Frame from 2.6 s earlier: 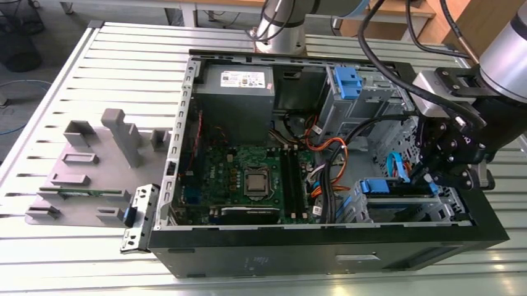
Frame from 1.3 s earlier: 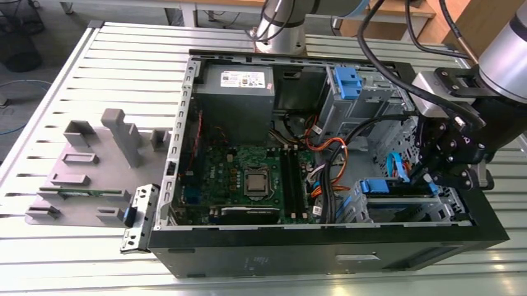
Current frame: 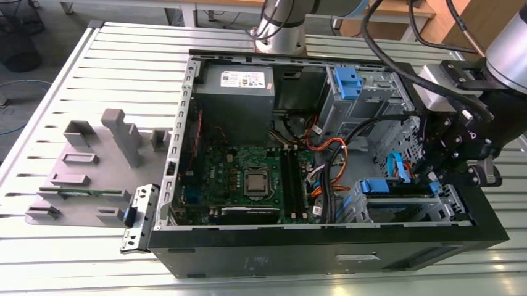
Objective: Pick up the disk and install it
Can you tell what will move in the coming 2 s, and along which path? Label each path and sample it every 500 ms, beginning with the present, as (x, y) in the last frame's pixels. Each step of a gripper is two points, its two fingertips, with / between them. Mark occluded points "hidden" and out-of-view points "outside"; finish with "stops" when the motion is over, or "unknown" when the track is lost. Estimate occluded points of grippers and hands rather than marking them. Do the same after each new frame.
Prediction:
gripper: (422, 171)/(426, 179) (427, 165)/(431, 174) stops

